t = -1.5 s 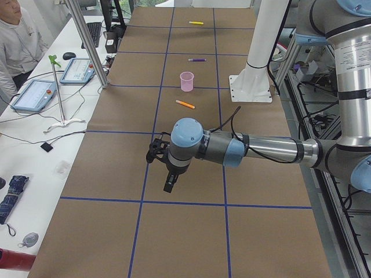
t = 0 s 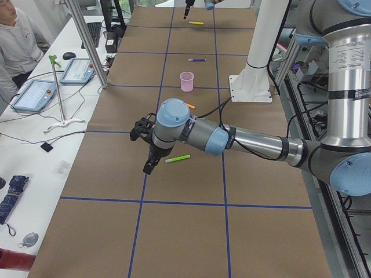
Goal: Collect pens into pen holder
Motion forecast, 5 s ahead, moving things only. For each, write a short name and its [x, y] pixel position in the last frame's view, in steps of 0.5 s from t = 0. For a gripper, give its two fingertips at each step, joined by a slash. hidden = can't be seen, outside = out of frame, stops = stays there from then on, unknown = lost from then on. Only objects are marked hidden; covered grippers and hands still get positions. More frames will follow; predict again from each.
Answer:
yellow pen: [196, 23] [196, 23] [196, 23] [196, 23] [196, 23] [194, 23] [190, 22] [180, 28] [171, 36] [174, 50] [179, 59]
robot's right gripper: [184, 19]/[185, 14] [188, 21]/[190, 17] [191, 22]/[192, 18] [192, 24]/[193, 20] [192, 24]/[193, 22] [192, 24]/[192, 23] [185, 23]/[185, 22] [169, 26]/[169, 25] [166, 36]/[165, 36] [170, 50]/[169, 50] [175, 60]/[174, 59]

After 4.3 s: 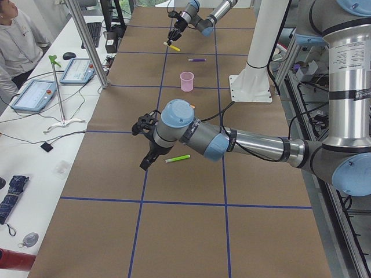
yellow pen: [172, 46] [177, 56] [182, 65] [184, 72] [185, 76] [186, 80] stops
robot's left gripper: [145, 167]/[159, 151] [145, 169]/[159, 153] [146, 171]/[159, 155] [146, 173]/[159, 156] [146, 172]/[159, 156] [146, 172]/[159, 156] [153, 168]/[161, 149] [165, 166]/[167, 148] [168, 167]/[169, 151] [167, 165]/[168, 152] [169, 164]/[170, 154]
robot's right gripper: [168, 45]/[167, 44] [173, 57]/[172, 56] [177, 64]/[176, 63] [181, 68]/[180, 67] [181, 69]/[180, 68] [181, 69]/[176, 63] [170, 61]/[167, 55] [161, 41]/[161, 36] [159, 22]/[158, 17] [161, 16]/[159, 11] [161, 16]/[159, 11]

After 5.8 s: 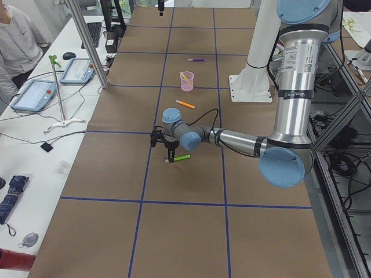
green pen: [177, 159] [178, 159] [178, 160] [178, 160] [178, 159] [175, 151] [166, 124] [161, 90] [174, 73] [182, 72] [185, 79]
robot's left gripper: [171, 162]/[172, 155] [172, 162]/[173, 157] [173, 162]/[173, 159] [173, 162]/[173, 159] [173, 162]/[173, 159] [172, 156]/[172, 153] [157, 122]/[158, 120] [155, 84]/[156, 82] [171, 64]/[173, 62] [180, 65]/[181, 64] [179, 66]/[184, 63]

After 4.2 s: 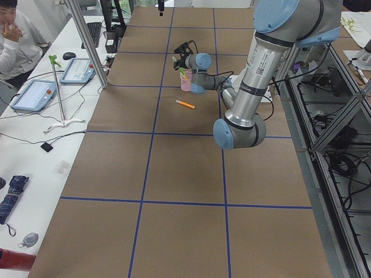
green pen: [179, 68] [183, 75] [186, 81] stops
purple pen: hidden hidden hidden hidden hidden hidden [197, 60] [197, 60] [197, 60] [195, 59] [190, 58]
robot's left gripper: [175, 64]/[177, 62] [180, 66]/[183, 65] [178, 67]/[185, 61] [172, 72]/[182, 64] [159, 86]/[169, 77] [153, 110]/[163, 100] [152, 119]/[163, 108] stops
robot's right gripper: [161, 16]/[159, 11] [161, 16]/[159, 11] [161, 16]/[159, 11] [161, 17]/[160, 12] [165, 24]/[165, 18] [176, 35]/[177, 30] [187, 48]/[187, 42] [195, 58]/[195, 52] [196, 61]/[196, 56] stops

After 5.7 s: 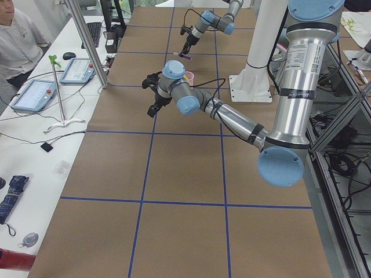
purple pen: [183, 56] [182, 60] [181, 64] [182, 71] [186, 80] [186, 80] hidden hidden hidden hidden hidden
robot's left gripper: [152, 116]/[163, 106] [152, 118]/[163, 108] [152, 120]/[163, 110] [151, 121]/[163, 111] [151, 121]/[162, 111] [157, 120]/[166, 109] [170, 109]/[177, 98] [175, 106]/[180, 96] [176, 104]/[180, 97] stops
robot's right gripper: [181, 56]/[181, 55] [177, 57]/[177, 56] [177, 63]/[178, 63] [180, 67]/[181, 66] [181, 68]/[182, 65] [177, 65]/[180, 61] [166, 54]/[169, 49] [162, 36]/[162, 31] [162, 31]/[162, 25] stops

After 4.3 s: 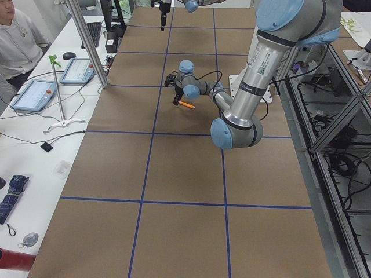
orange pen: [185, 104] [185, 104] [185, 104] [185, 104] [185, 101] [184, 91] [184, 79] [184, 72] [187, 77] stops
robot's left gripper: [176, 105]/[180, 99] [177, 105]/[180, 100] [178, 105]/[180, 100] [179, 105]/[181, 101] [179, 101]/[180, 99] [176, 79]/[177, 77] [177, 64]/[179, 62] [180, 68]/[182, 66] [180, 65]/[183, 62] [177, 68]/[187, 59] [167, 84]/[176, 75]
robot's right gripper: [162, 30]/[162, 25] [162, 30]/[162, 25] [162, 31]/[162, 25] [162, 31]/[162, 25] [162, 31]/[162, 25] [162, 31]/[162, 25] [162, 30]/[162, 25] [162, 30]/[162, 25] [162, 30]/[162, 25] [161, 29]/[161, 23] [161, 20]/[159, 15]

